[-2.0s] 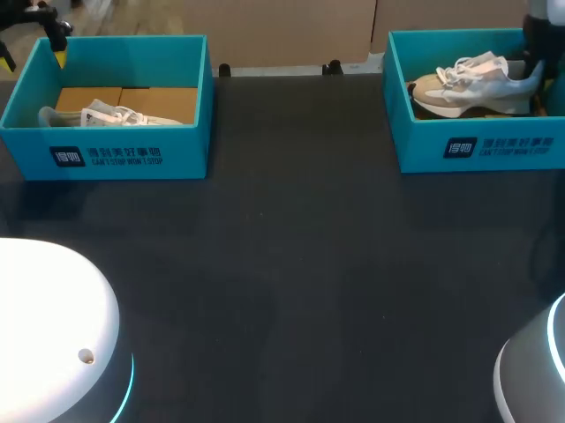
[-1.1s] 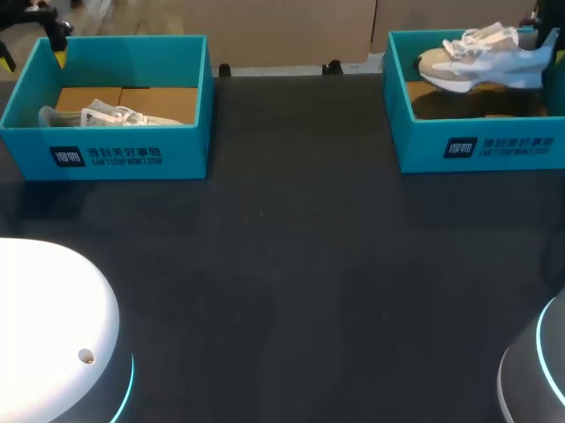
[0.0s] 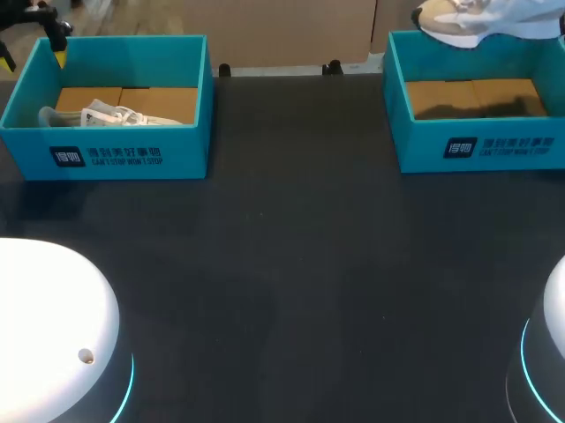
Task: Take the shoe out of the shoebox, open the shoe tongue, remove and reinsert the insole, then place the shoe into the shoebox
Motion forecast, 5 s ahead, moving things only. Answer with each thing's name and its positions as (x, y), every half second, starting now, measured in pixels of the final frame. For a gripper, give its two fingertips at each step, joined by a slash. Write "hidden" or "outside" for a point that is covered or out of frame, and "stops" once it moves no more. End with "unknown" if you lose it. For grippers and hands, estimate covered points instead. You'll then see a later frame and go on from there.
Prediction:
white and beige sneaker: (491, 12) (491, 16) (481, 27) (460, 48) (434, 80) (405, 116) (376, 159) (359, 180) (356, 186) (356, 191) (350, 200)
robot's right gripper: outside outside (555, 18)/(563, 17) (538, 40)/(547, 39) (514, 75)/(524, 74) (492, 110)/(502, 109) (471, 160)/(481, 159) (451, 180)/(462, 180) (454, 180)/(465, 180) (455, 180)/(465, 180) (442, 198)/(452, 198)

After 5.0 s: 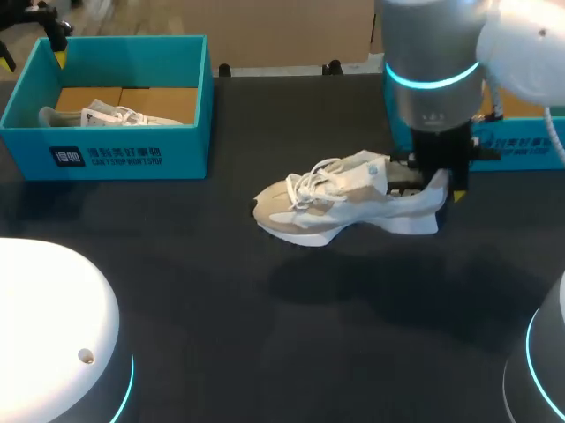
white and beige sneaker: (350, 200) (335, 232) (330, 248) (323, 255) stops
robot's right gripper: (442, 198)/(452, 198) (420, 229)/(429, 229) (410, 245)/(419, 245) (400, 254)/(408, 254) (387, 250)/(413, 251) (360, 236)/(408, 228) (365, 212)/(414, 193) (372, 209)/(410, 177) (378, 211)/(416, 179) (370, 213)/(394, 172) (398, 217)/(395, 171)

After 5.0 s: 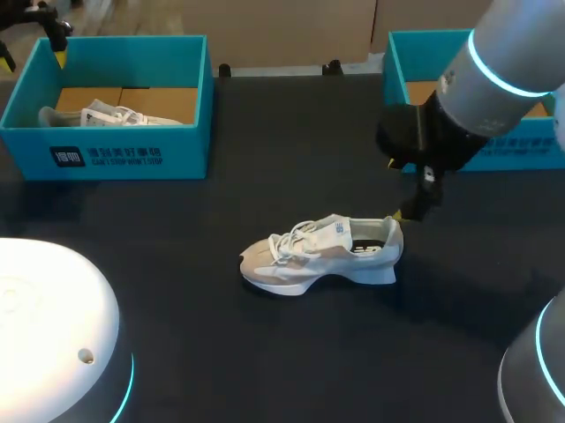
robot's right gripper: (398, 217)/(395, 171) (416, 222)/(400, 175) (418, 225)/(402, 178) (443, 215)/(431, 172) (460, 230)/(450, 189) (457, 253)/(446, 211) (451, 258)/(443, 217) (450, 257)/(442, 217) (450, 257)/(442, 217) (447, 258)/(440, 218) (417, 263)/(412, 224)

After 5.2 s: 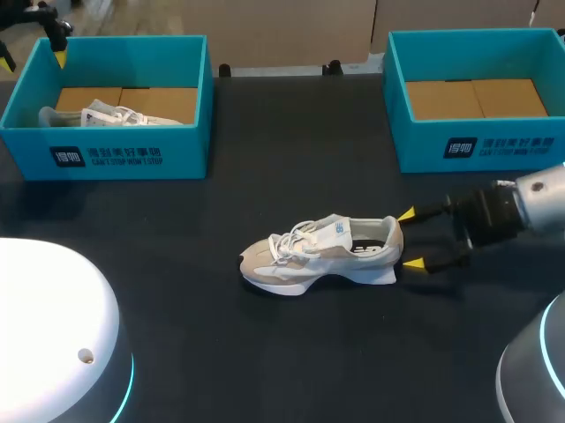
robot's left gripper: (60, 65)/(14, 69) (60, 65)/(14, 69) (60, 65)/(14, 69) (60, 65)/(14, 69) (60, 65)/(14, 69) (60, 65)/(14, 69) (73, 57)/(26, 69) (100, 59)/(60, 82) (131, 68)/(106, 99) (159, 83)/(161, 120) (173, 94)/(188, 129)
robot's right gripper: (406, 265)/(400, 227) (386, 267)/(380, 230) (372, 271)/(366, 233) (365, 275)/(360, 241) stops

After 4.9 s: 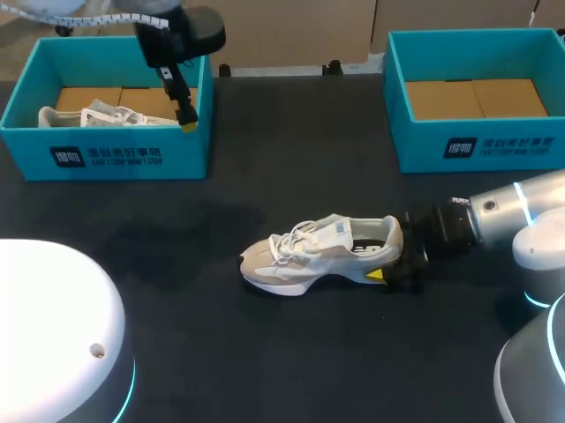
robot's left gripper: (173, 95)/(189, 129) (173, 94)/(189, 128) (187, 111)/(218, 140) (217, 153)/(265, 168) (255, 174)/(306, 184) (287, 192)/(337, 202) (297, 192)/(347, 203) (302, 211)/(353, 214) (306, 231)/(356, 231) (314, 233)/(362, 233) (318, 226)/(366, 229)

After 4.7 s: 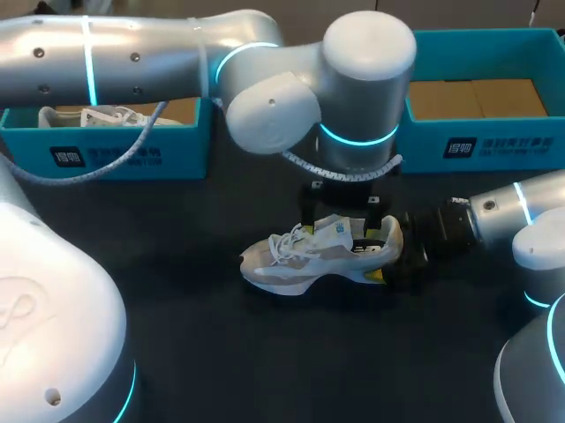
robot's left gripper: (314, 231)/(363, 232) (314, 226)/(361, 231) (308, 236)/(353, 241) (296, 236)/(341, 242) (297, 234)/(328, 237) (303, 229)/(306, 229) (269, 236)/(272, 236) (241, 253)/(246, 253) (224, 264)/(242, 260) (226, 251)/(265, 247) (240, 223)/(290, 225)

